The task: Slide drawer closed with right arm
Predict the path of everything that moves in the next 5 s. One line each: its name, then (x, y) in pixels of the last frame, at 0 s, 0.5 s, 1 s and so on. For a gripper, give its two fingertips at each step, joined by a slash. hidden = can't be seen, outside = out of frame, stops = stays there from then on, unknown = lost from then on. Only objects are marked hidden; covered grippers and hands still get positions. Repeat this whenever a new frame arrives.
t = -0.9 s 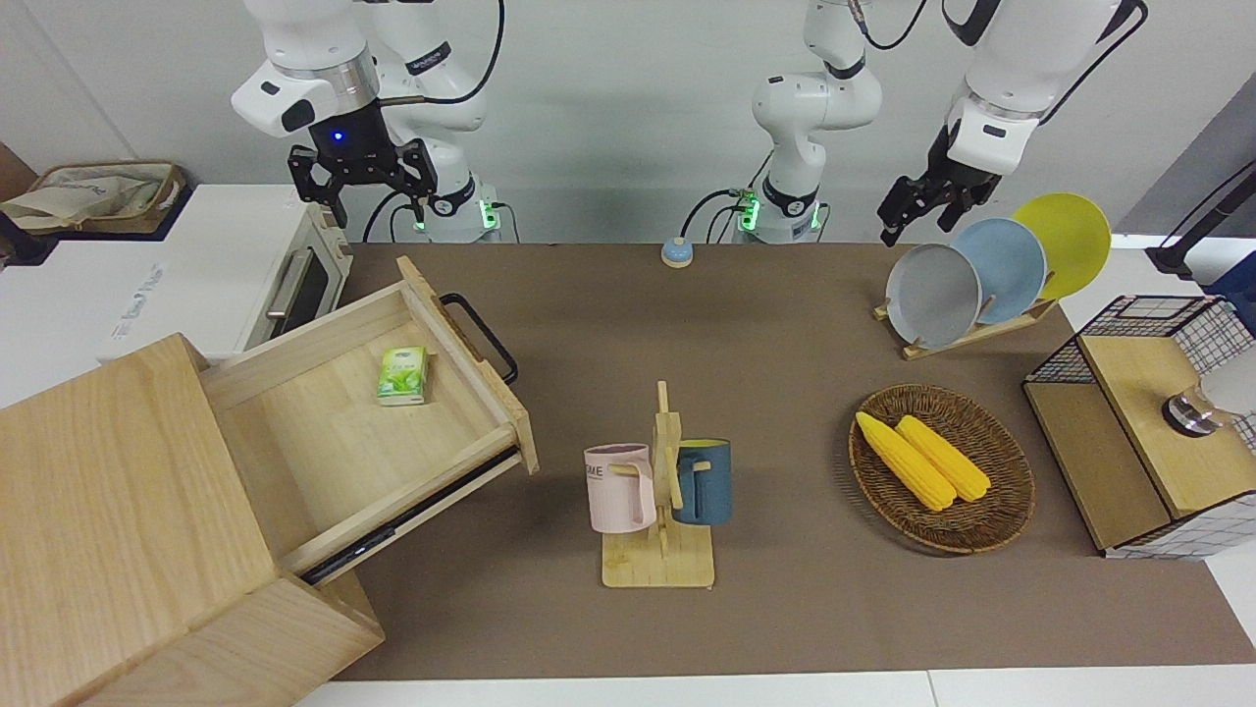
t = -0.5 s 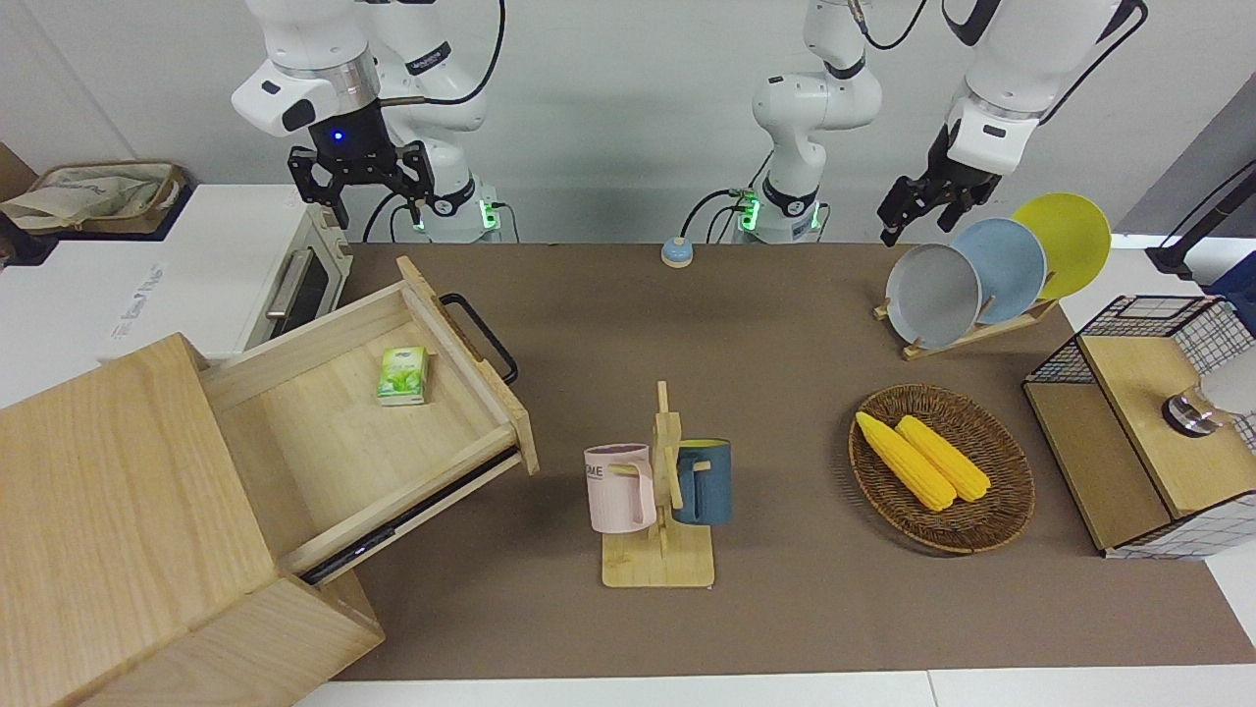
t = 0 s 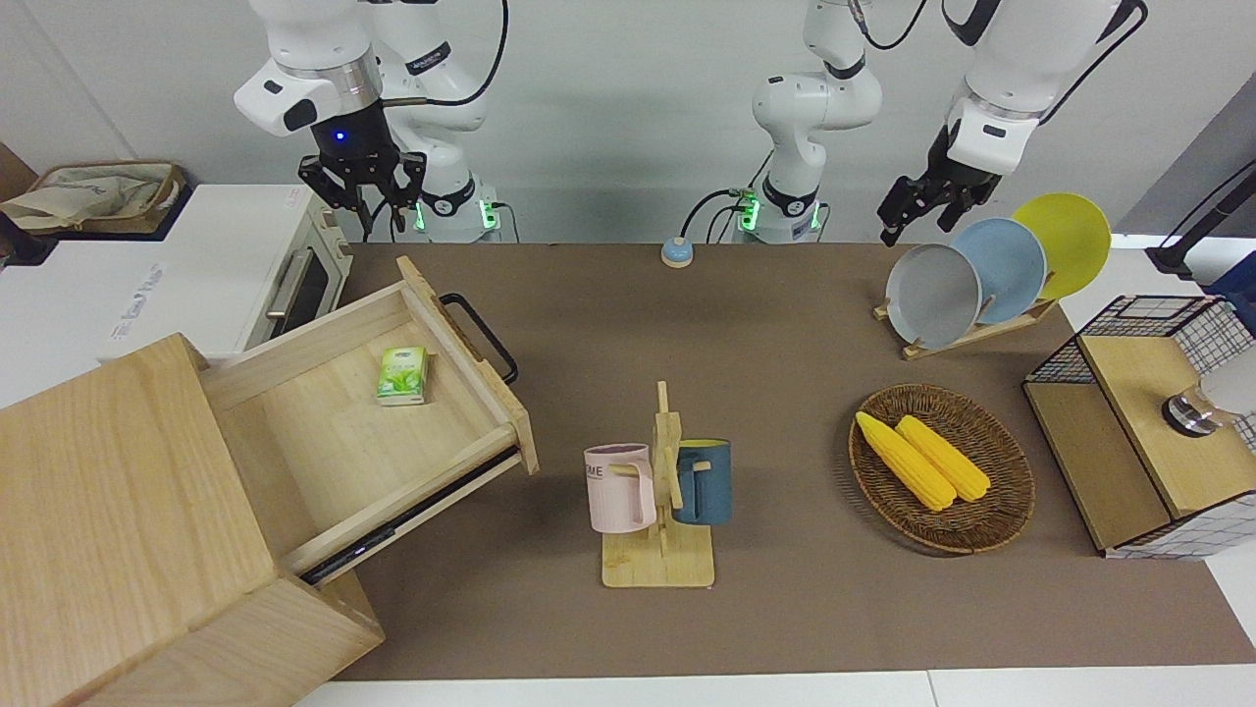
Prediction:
wooden drawer with black handle: (361, 416) (361, 416) (361, 416) (361, 416) (361, 416) (361, 416) (361, 416) (358, 418) (333, 431) (276, 461) (213, 495)
small green packet: (402, 375) (402, 375) (402, 375) (402, 375) (402, 375) (402, 375) (402, 375) (399, 377) (375, 388) (319, 418) (254, 452)
robot's right gripper: (372, 229)/(403, 228) (409, 220)/(411, 220) (460, 206)/(461, 206) (507, 215)/(507, 216) (530, 260)/(530, 260) (531, 305)/(532, 306) (528, 348)/(528, 348) (515, 363)/(515, 363) (494, 365)/(494, 365) (438, 392)/(439, 392) (372, 418)/(373, 418)

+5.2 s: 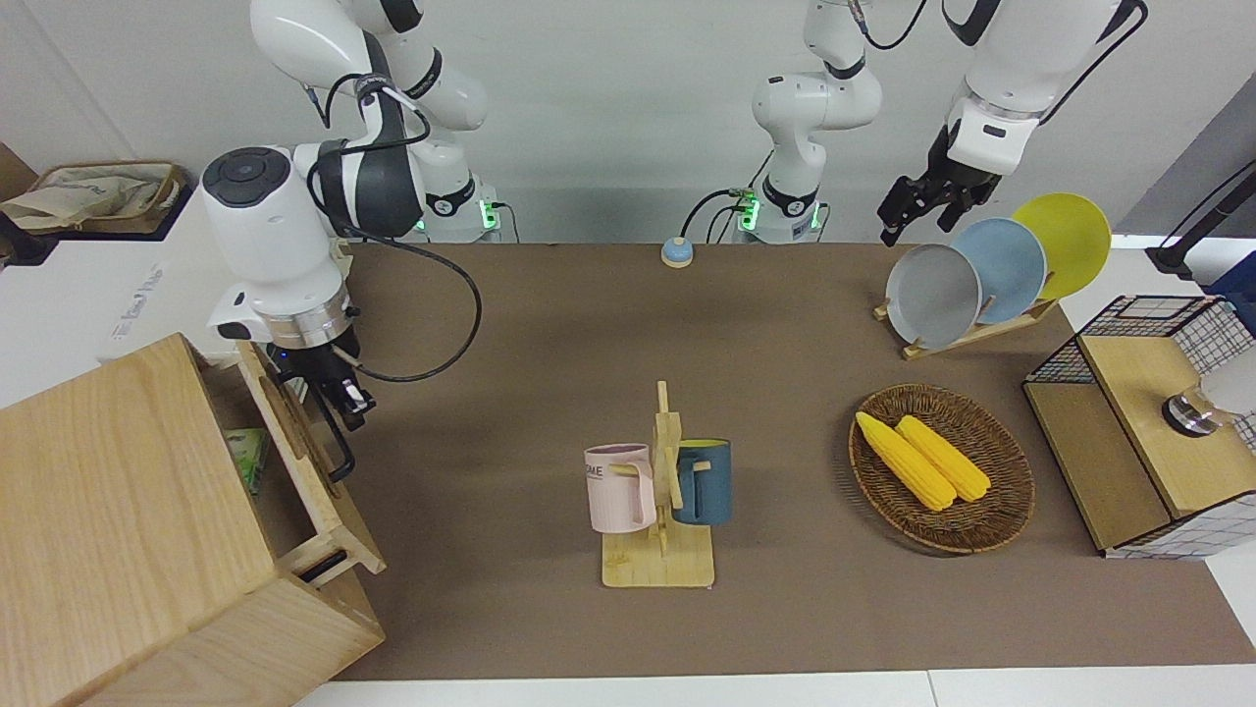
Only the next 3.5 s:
wooden drawer with black handle: (194, 505) (162, 523) (147, 532) stops
robot's right gripper: (355, 426)/(356, 426) (322, 438)/(323, 439) (311, 446)/(311, 447) (317, 439)/(317, 440) (360, 346)/(364, 347) (330, 274)/(379, 271) (319, 228)/(391, 218) (326, 216)/(398, 206)

